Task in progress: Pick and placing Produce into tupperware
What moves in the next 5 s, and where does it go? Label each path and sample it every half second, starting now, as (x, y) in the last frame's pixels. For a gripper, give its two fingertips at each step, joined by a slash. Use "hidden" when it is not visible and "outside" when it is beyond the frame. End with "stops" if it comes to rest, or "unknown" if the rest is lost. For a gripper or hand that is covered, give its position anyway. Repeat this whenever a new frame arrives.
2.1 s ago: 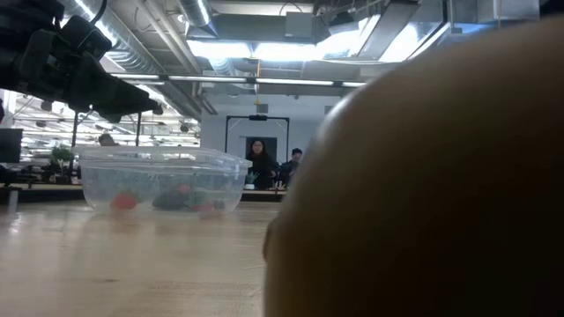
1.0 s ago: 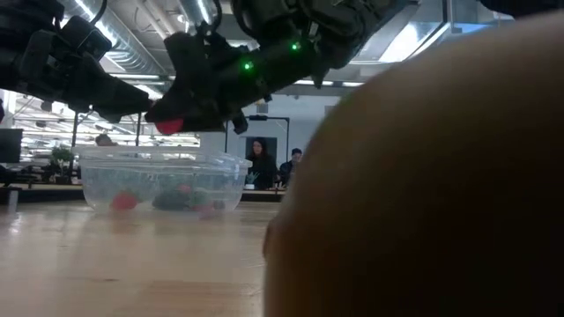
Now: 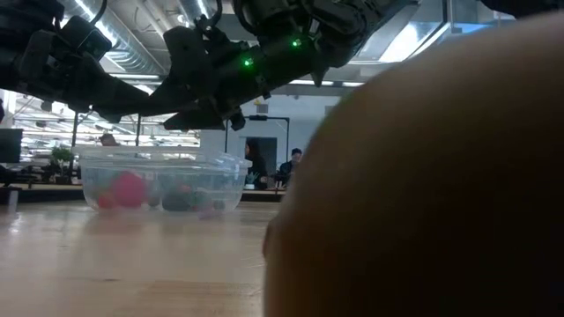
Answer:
robot's right gripper: (143, 105)/(166, 119) (156, 82)/(177, 100) (332, 11)/(329, 59) outside outside outside outside stops

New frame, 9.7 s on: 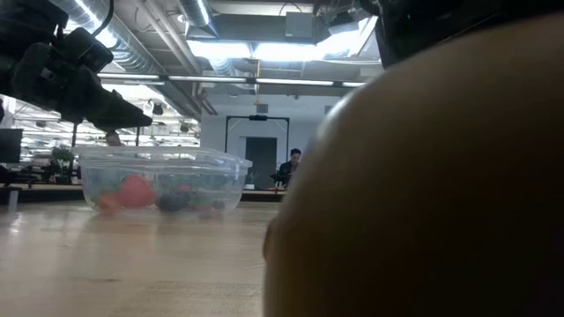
robot's right gripper: outside outside outside outside outside outside outside/(533, 284) (556, 285)/(503, 278) outside/(518, 291) outside/(530, 304) (552, 292)/(515, 283)

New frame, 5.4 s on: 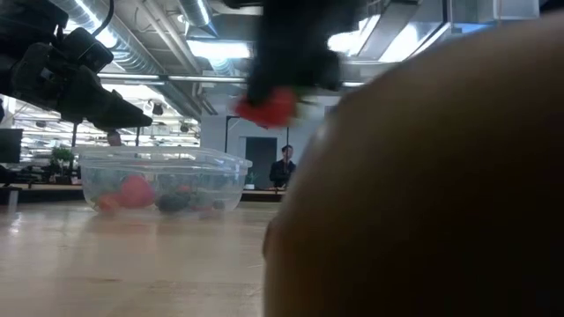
leafy red strawberry: (270, 107) (162, 101) (166, 188) (152, 198) (149, 198) stops
robot's right gripper: (266, 112)/(276, 131) (136, 79)/(151, 90) (152, 177)/(166, 179) (139, 168)/(162, 176) (136, 81)/(160, 101) outside/(227, 15) outside outside outside outside outside

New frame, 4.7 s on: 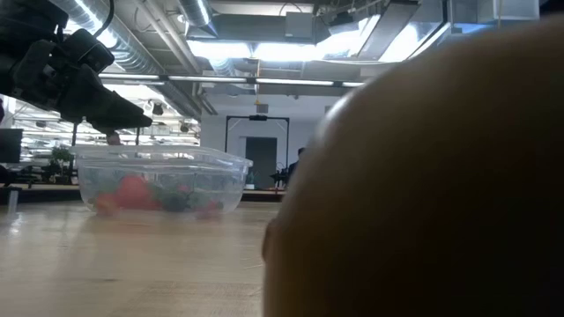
brown kiwi: (432, 189) (432, 189) (432, 189) (432, 189) (432, 189) (432, 189) (432, 189) (430, 191) (431, 200) (434, 210) (432, 210)
robot's right gripper: outside outside outside outside outside outside/(423, 65) outside/(426, 135) outside/(420, 187) outside/(422, 249) outside/(404, 248) outside/(426, 266)

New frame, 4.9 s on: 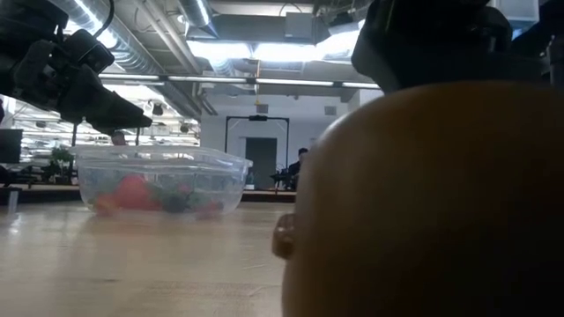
brown kiwi: (434, 209) (425, 216) (306, 154) (222, 113) (188, 114) (179, 157) (177, 190) stops
robot's left gripper: (151, 123)/(143, 116) (151, 124)/(143, 116) (151, 124)/(143, 116) (151, 123)/(143, 116) (151, 123)/(143, 116) (151, 124)/(143, 116) (151, 123)/(143, 116) (152, 120)/(144, 113) (155, 112)/(147, 101) (156, 107)/(148, 96) (157, 104)/(150, 95)
robot's right gripper: outside/(422, 263) outside/(431, 271) (363, 246)/(348, 217) (192, 109)/(215, 115) (170, 114)/(191, 116) (171, 142)/(192, 140) (173, 146)/(195, 144) (252, 58)/(265, 65) outside (364, 54)/(366, 54) (388, 90)/(392, 92)

